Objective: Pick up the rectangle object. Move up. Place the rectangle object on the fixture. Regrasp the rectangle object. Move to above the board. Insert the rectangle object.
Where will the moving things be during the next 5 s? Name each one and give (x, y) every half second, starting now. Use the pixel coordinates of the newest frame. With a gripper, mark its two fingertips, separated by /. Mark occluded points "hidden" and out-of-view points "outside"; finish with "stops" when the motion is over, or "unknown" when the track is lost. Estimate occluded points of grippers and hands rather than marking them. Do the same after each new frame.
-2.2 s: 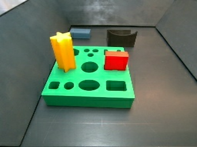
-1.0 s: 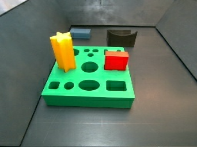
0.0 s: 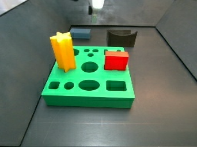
blue rectangular block: (80, 33) (80, 33) (80, 33) (81, 33) (81, 32) (82, 29) (82, 20) (82, 12) (80, 2) (87, 0) (96, 1)
gripper: (94, 23)/(91, 16) (91, 33)/(93, 25) (83, 39)/(89, 32) (84, 37)/(87, 34) (86, 35)/(89, 32) (87, 33)/(89, 30) (86, 24)/(89, 21) (86, 15)/(89, 12) (85, 2)/outside (93, 1)/outside (105, 2)/outside

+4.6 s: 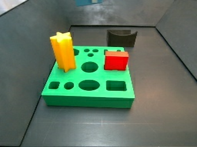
blue rectangular block: (89, 0) (97, 1) (106, 2) (116, 1) (125, 0) (125, 0) (124, 7) (122, 19) (122, 24) (122, 28) (122, 32)
gripper: (95, 2)/outside (108, 2)/outside (118, 2)/(111, 0) (125, 1)/(116, 2) (129, 1)/(120, 3) (128, 2)/(119, 2) (126, 8)/(118, 8) (125, 24)/(117, 24) (125, 36)/(117, 36) (130, 36)/(113, 36) (132, 25)/(114, 25)

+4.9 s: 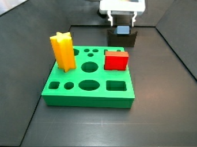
gripper: (132, 27)/(114, 27) (134, 15)/(115, 14) (140, 3)/(118, 1) (141, 2)/outside (140, 1)/outside (139, 0)/outside outside outside (134, 5)/(114, 4) (131, 20)/(112, 20) (130, 31)/(112, 32)

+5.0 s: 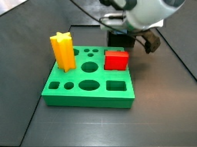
blue rectangular block: (121, 32) (119, 22) (118, 11) (117, 3) (113, 0) hidden hidden hidden (98, 8) (104, 29) (106, 47)
gripper: (130, 31)/(112, 32) (125, 29)/(117, 30) (123, 14)/(114, 15) outside outside outside outside outside outside (114, 26)/(97, 25) (118, 45)/(101, 44)

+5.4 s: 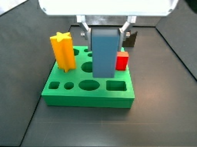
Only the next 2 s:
blue rectangular block: (105, 53) (114, 61) (116, 65) (117, 69) (119, 71)
gripper: (115, 50)/(97, 50) (122, 57)/(105, 58) (124, 63)/(108, 64) (130, 65)/(114, 65) (126, 67)/(110, 67)

